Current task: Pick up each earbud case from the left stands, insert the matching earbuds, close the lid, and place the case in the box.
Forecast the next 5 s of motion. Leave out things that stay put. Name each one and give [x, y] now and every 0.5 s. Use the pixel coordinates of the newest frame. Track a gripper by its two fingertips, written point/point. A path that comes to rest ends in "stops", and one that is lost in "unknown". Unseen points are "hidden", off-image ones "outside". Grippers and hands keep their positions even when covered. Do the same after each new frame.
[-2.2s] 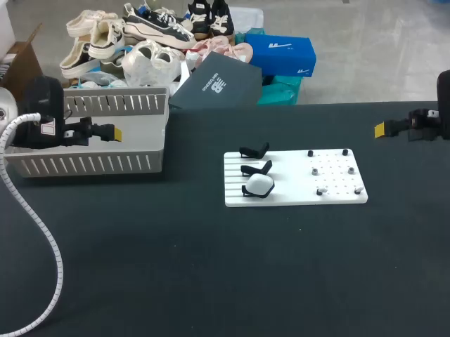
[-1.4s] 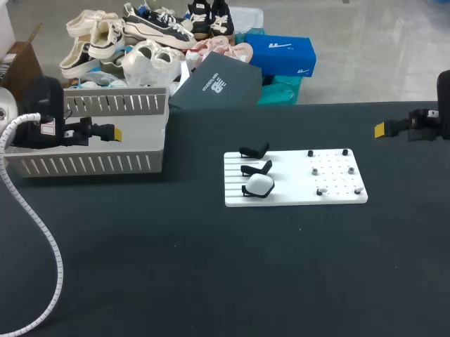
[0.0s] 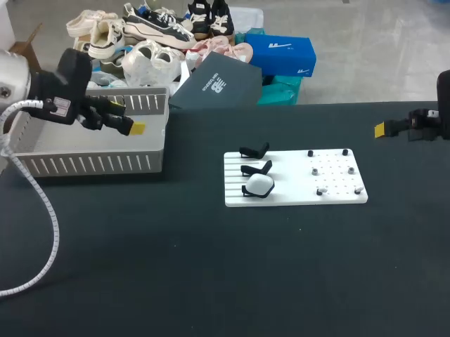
robot's left gripper: [124, 113]/[143, 129] [154, 121]/[162, 148] [179, 133]/[187, 161] [204, 144]/[209, 173] [225, 159]/[227, 174] [231, 161]/[236, 187] [240, 168]/[244, 190] [246, 174]/[250, 194] [251, 176]/[254, 192] [254, 178]/[256, 192] [254, 178]/[257, 191]

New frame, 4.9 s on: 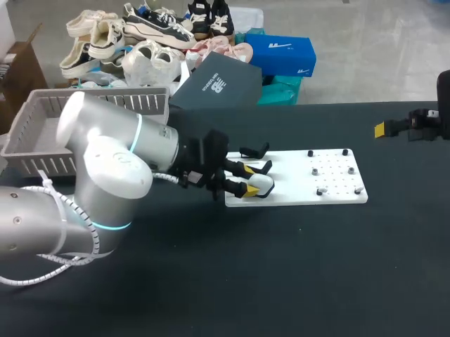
white earbud case: [259, 185] [259, 184] [261, 177] [263, 169] [264, 162] [264, 163] [264, 164] [273, 168] [286, 171] [288, 175] [288, 175]
robot's left gripper: [254, 178]/[257, 192] [255, 180]/[257, 191] [255, 178]/[257, 187] [256, 163]/[257, 172] [262, 160]/[262, 169] [259, 158]/[260, 167] [259, 158]/[260, 168] [273, 168]/[274, 178] [285, 170]/[286, 180] stops
robot's right gripper: [378, 133]/[408, 136] [378, 133]/[408, 136] [378, 133]/[408, 136] [378, 133]/[408, 136] [378, 133]/[408, 136] [378, 133]/[408, 136] [378, 133]/[408, 136] [378, 133]/[408, 136] [378, 134]/[408, 136] [368, 152]/[396, 146] [350, 177]/[376, 163]

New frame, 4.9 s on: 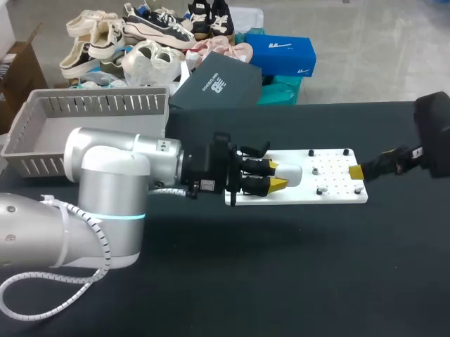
robot's right gripper: [353, 173]/[380, 160] [328, 192]/[354, 175] [303, 191]/[330, 175] [293, 187]/[321, 172] [293, 182]/[321, 168] [295, 179]/[324, 166] [295, 181]/[325, 168] [295, 180]/[325, 167] [295, 176]/[325, 163] [294, 165]/[324, 151] [325, 164]/[354, 149]

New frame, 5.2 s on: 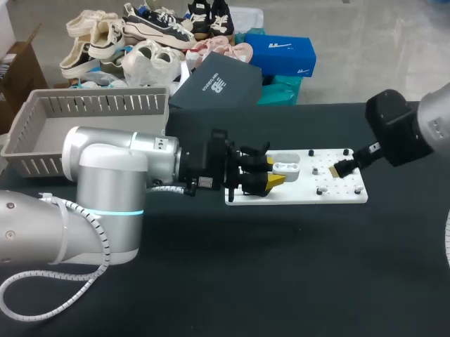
white earbud: [359, 189] hidden hidden hidden hidden hidden hidden hidden [342, 173] [318, 175] [289, 178]
robot's right gripper: [334, 171]/[364, 155] [348, 189]/[378, 170] [353, 192]/[374, 176] [352, 193]/[370, 179] [356, 194]/[371, 182] [357, 193]/[368, 185] [359, 192]/[365, 188] [359, 183]/[365, 179] [348, 160]/[354, 156] [332, 162]/[338, 158] [304, 172]/[311, 169]

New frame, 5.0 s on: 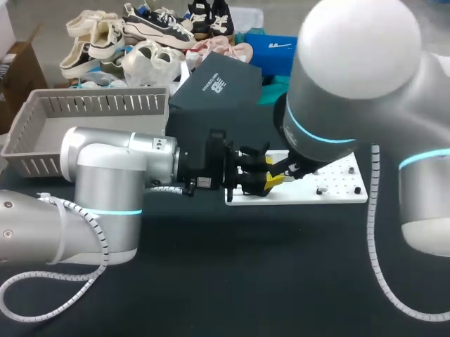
white earbud: [289, 178] [295, 168] [307, 154] [310, 151] [315, 152] [314, 156] [306, 157] hidden hidden hidden hidden
robot's right gripper: [304, 172]/[311, 169] [298, 172]/[306, 168] [309, 155]/[317, 153] [311, 157]/[319, 155] [317, 164]/[325, 163] [314, 163]/[323, 162] [306, 168]/[314, 168] [292, 164]/[300, 164] [287, 162]/[295, 162] [291, 165]/[299, 165] [293, 165]/[301, 165]

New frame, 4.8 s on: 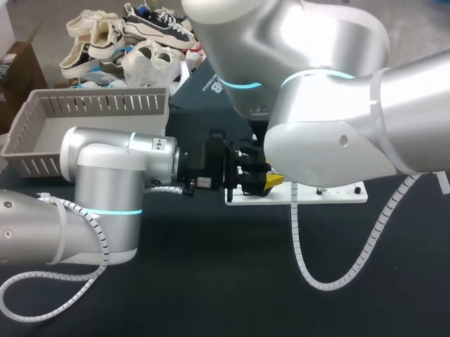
white earbud case: [284, 168] [284, 168] [284, 168] [284, 168] [284, 168] [284, 168] [284, 168] [284, 168] [283, 168] [277, 170] [275, 171]
white earbud: hidden hidden hidden hidden hidden [291, 166] [291, 166] [291, 166] [290, 167] [284, 169] [282, 169]
robot's left gripper: [281, 169]/[282, 178] [281, 169]/[282, 178] [281, 169]/[282, 178] [281, 169]/[282, 179] [282, 169]/[282, 179] [281, 169]/[282, 179] [281, 169]/[282, 179] [281, 169]/[282, 179] [281, 169]/[282, 178] [273, 172]/[274, 182] [272, 171]/[273, 181]
robot's right gripper: [292, 165]/[300, 165] [294, 165]/[301, 164] [292, 166]/[300, 166] [292, 167]/[300, 167] [281, 164]/[303, 163] [309, 148]/[342, 152] [336, 160]/[367, 167] [326, 174]/[351, 181] [322, 181]/[342, 188] [320, 185]/[340, 192] [318, 189]/[335, 196]

